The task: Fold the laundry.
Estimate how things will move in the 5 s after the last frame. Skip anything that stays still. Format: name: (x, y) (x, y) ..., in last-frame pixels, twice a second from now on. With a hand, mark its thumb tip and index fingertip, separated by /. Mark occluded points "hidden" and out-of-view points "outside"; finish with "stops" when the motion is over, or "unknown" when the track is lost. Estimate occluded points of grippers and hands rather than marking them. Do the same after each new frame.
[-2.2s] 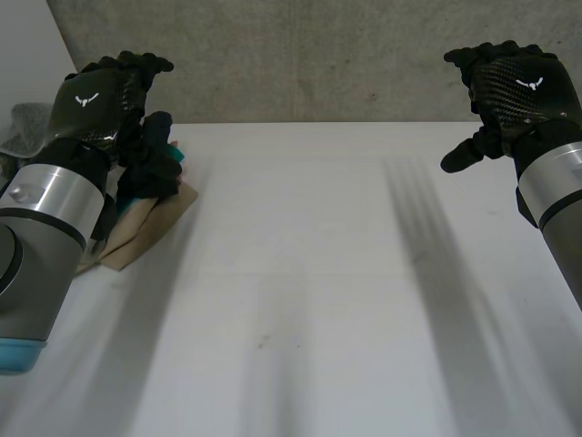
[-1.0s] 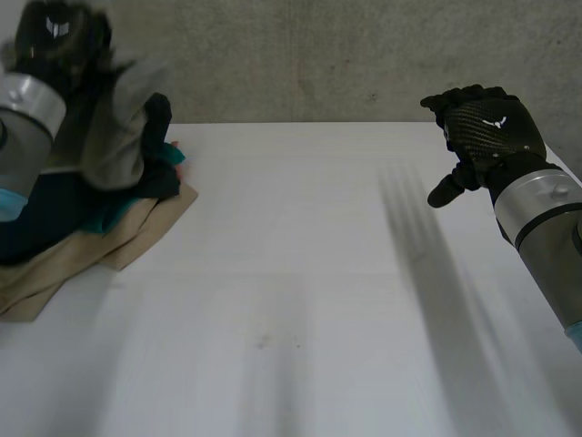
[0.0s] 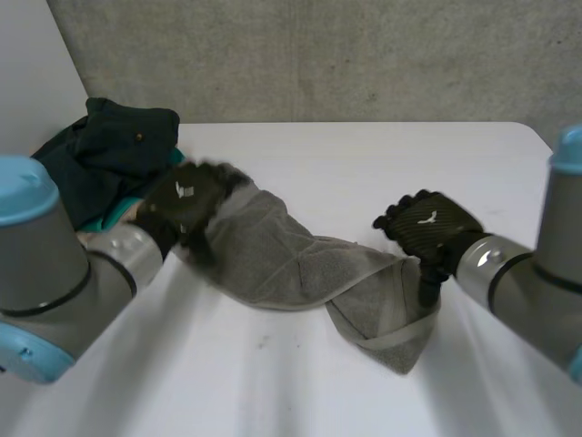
grey towel: (302, 259) (299, 256) (307, 226) (332, 250) (352, 276) (338, 253) (324, 230) (326, 232) (329, 233) (333, 217) (344, 177)
left robot hand: (211, 268)/(248, 180) (189, 317)/(223, 235) (241, 292)/(251, 242) (216, 247)/(226, 213) (184, 214)/(198, 187) (197, 243)/(212, 214) (209, 273)/(226, 241) (195, 277)/(212, 244) (181, 280)/(198, 247) (179, 233)/(190, 208) (166, 143)/(179, 119)
right robot hand: (426, 303)/(375, 224) (364, 270)/(342, 239) (358, 189)/(336, 154) (415, 206)/(386, 177) (471, 241)/(438, 218) (463, 253)/(434, 225) (455, 266)/(430, 232) (465, 270)/(442, 237) (475, 274)/(454, 242) (489, 240)/(469, 209) (524, 151)/(506, 118)

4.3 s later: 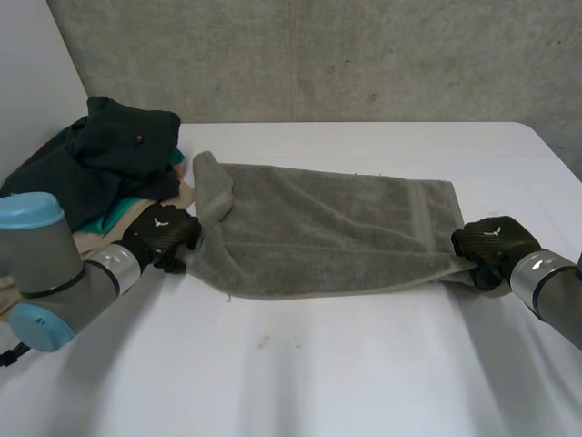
grey towel: (329, 233) (340, 193) (350, 153) (361, 94) (350, 266) (378, 278) (380, 269) (387, 269) (414, 275) (329, 269) (331, 273)
left robot hand: (184, 269)/(195, 244) (171, 179)/(183, 154) (158, 89)/(172, 65) (156, 87)/(171, 63) (182, 330)/(200, 308) (215, 248)/(227, 228) (235, 211)/(253, 169) (224, 239)/(244, 177) (200, 246)/(229, 157) (183, 258)/(208, 167) (224, 261)/(253, 174)
right robot hand: (476, 276)/(455, 245) (510, 187)/(491, 154) (545, 98)/(527, 64) (564, 83)/(552, 56) (544, 326)/(513, 301) (520, 255)/(501, 231) (527, 217)/(508, 164) (561, 246)/(551, 213) outside (250, 296)/(227, 266) (420, 315)/(398, 279)

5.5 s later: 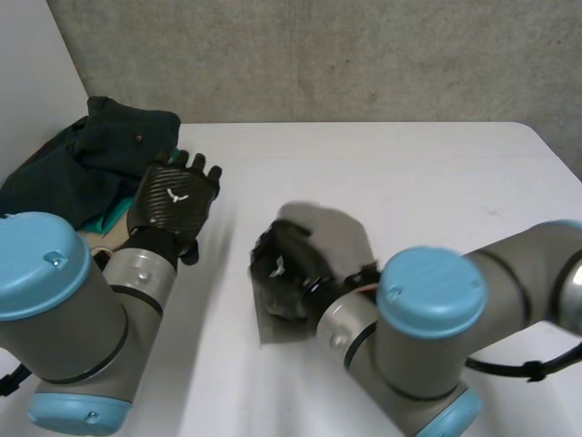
grey towel: (314, 275) (315, 281) (315, 281) (314, 281) (310, 281) (321, 260) (328, 249) (358, 231) (450, 194) (528, 182) (534, 187)
left robot hand: (192, 261)/(217, 168) (279, 225)/(301, 130) (270, 298)/(287, 218) (267, 266)/(296, 175) (276, 278)/(310, 183) (275, 273)/(310, 177) (272, 272)/(306, 177) (270, 275)/(303, 182) (266, 272)/(296, 181) (231, 236)/(257, 146) (160, 156)/(174, 64)
right robot hand: (271, 296)/(254, 262) (358, 257)/(337, 167) (356, 298)/(332, 224) (370, 289)/(351, 211) (347, 324)/(331, 261) (371, 265)/(358, 225) (386, 252)/(368, 206) (410, 235)/(389, 189) (499, 181)/(492, 150) (548, 167)/(550, 123) (496, 134)/(489, 65)

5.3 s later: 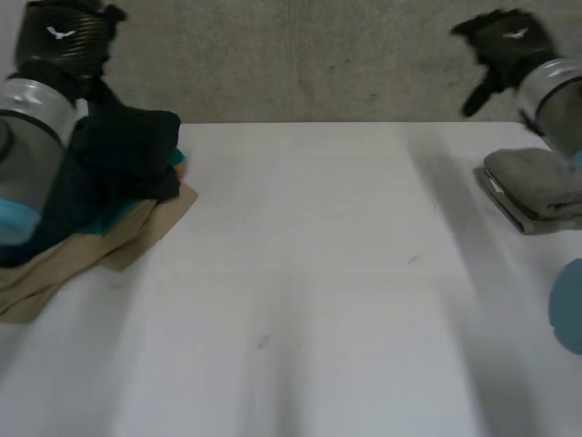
dark navy shorts: (93, 171) (93, 175) (177, 150) (280, 229) (293, 244) (307, 259) (320, 273) (315, 277) (354, 332) (365, 355) (374, 349)
left robot hand: (116, 107)/(125, 15) (107, 155)/(118, 127) (207, 109)/(224, 73) (268, 159)/(285, 127) (298, 197)/(322, 151) (327, 235)/(359, 175) (356, 273)/(397, 199) (250, 326)/(268, 280) (244, 280)/(265, 234) (237, 285)/(265, 235) (238, 296)/(262, 254)
right robot hand: (465, 114)/(452, 31) (398, 146)/(377, 67) (453, 97)/(443, 5) (447, 137)/(436, 57) (469, 161)/(449, 78) (491, 185)/(462, 98) (514, 208)/(476, 118) (377, 238)/(355, 208) (410, 324)/(391, 296) (445, 277)/(394, 212) (426, 249)/(382, 197)

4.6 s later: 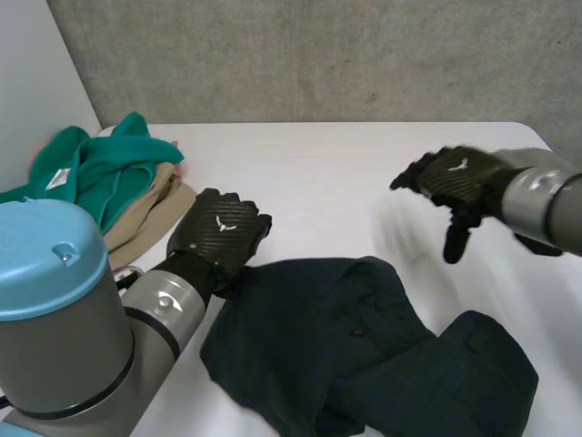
dark navy shorts: (366, 357) (376, 347) (387, 335) (352, 216) (318, 98) (307, 132) (311, 240) (309, 255) (309, 255) (315, 248) (353, 323)
left robot hand: (235, 290)/(264, 239) (238, 298)/(262, 257) (240, 291)/(259, 259) outside outside outside (209, 259)/(239, 221) (207, 353)/(232, 300) (235, 390)/(256, 332) (238, 330)/(256, 291) (214, 435)/(229, 405)
right robot hand: (450, 260)/(391, 187) (420, 246)/(380, 199) (397, 224)/(372, 202) outside outside outside (438, 275)/(415, 246) (442, 275)/(424, 239) (447, 273)/(430, 239) (445, 280)/(425, 246) (477, 401)/(455, 375)

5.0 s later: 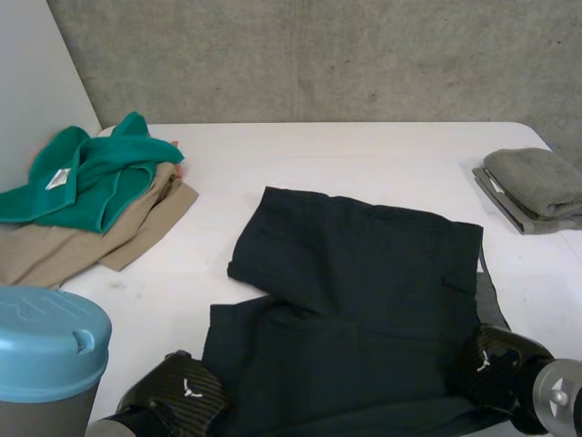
dark navy shorts: (353, 323) (366, 252) (371, 242) (371, 242) (384, 243) (377, 251) (356, 262) (354, 263) (353, 263) (353, 259) (351, 247)
left robot hand: (214, 435)/(229, 405) (259, 202)/(276, 168) (262, 175)/(277, 104) (250, 253)/(273, 173) (244, 254)/(267, 164) (259, 224)/(284, 126) (291, 187)/(322, 88) (302, 210)/(342, 118) (314, 232)/(361, 148) (314, 259)/(359, 170) (316, 273)/(358, 176)
right robot hand: (477, 401)/(455, 375) (462, 218)/(447, 193) (464, 187)/(449, 132) (470, 305)/(446, 242) (418, 259)/(393, 213) (396, 218)/(371, 155) (406, 214)/(381, 118) (396, 255)/(372, 176) (387, 296)/(364, 235) (387, 298)/(362, 244) (387, 275)/(368, 237)

